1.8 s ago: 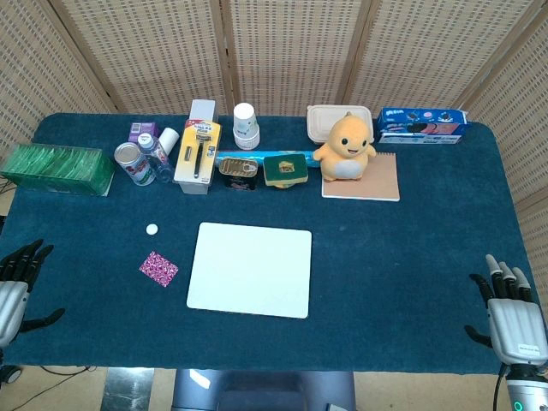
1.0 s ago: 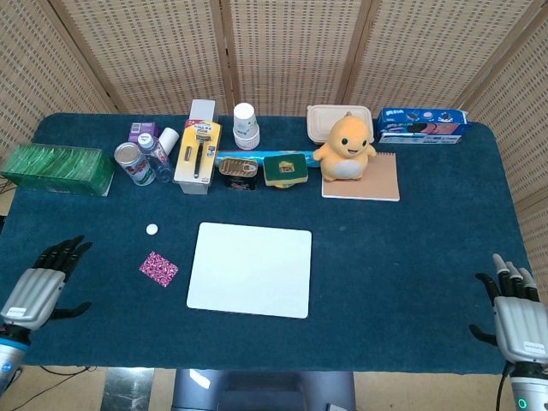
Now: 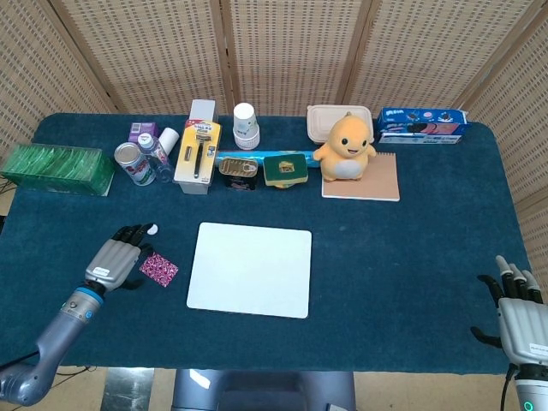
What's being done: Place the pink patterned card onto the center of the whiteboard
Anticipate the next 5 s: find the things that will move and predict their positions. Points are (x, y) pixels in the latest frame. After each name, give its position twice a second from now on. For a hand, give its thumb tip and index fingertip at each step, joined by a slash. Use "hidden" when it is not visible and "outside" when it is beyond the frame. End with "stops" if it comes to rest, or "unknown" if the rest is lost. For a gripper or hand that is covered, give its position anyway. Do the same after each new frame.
pink patterned card: (158, 269) (158, 269) (158, 269) (158, 269) (158, 270) (169, 265) (211, 256) (245, 268) stops
left robot hand: (143, 282)/(153, 252) (147, 282)/(161, 246) (151, 284)/(164, 249) (152, 284)/(164, 253) (152, 283)/(164, 255) (160, 278)/(172, 249) (203, 268)/(213, 241) (238, 280)/(251, 252) (221, 273)/(235, 236) (191, 262)/(203, 220) (156, 250)/(164, 209)
right robot hand: (471, 328)/(478, 277) (473, 328)/(479, 277) (474, 327)/(481, 277) (475, 327)/(482, 277) (475, 327)/(482, 277) (475, 328)/(483, 277) (477, 326)/(485, 276) (479, 325)/(489, 274) (478, 326)/(487, 275) (475, 327)/(484, 276) (472, 329)/(479, 278)

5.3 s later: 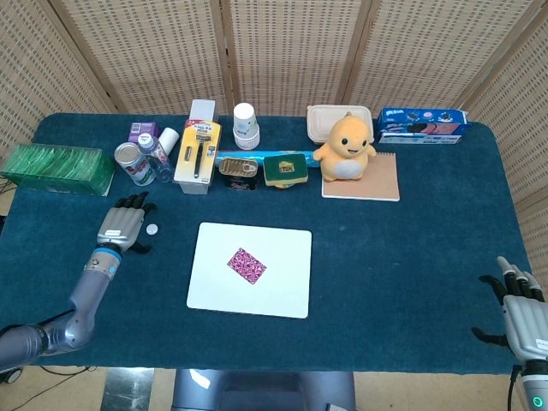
small round white magnet: (152, 229) (152, 229) (152, 229) (152, 229) (152, 229) (152, 230) (166, 232) (210, 247) (241, 261) (245, 265) (245, 265)
left robot hand: (151, 247)/(156, 208) (152, 245)/(154, 212) (153, 241)/(153, 217) (151, 238)/(152, 220) (153, 237)/(153, 220) (152, 238)/(153, 221) (165, 242)/(168, 222) (208, 256)/(215, 237) (239, 271)/(247, 252) (241, 272)/(250, 247) (230, 268)/(248, 219)

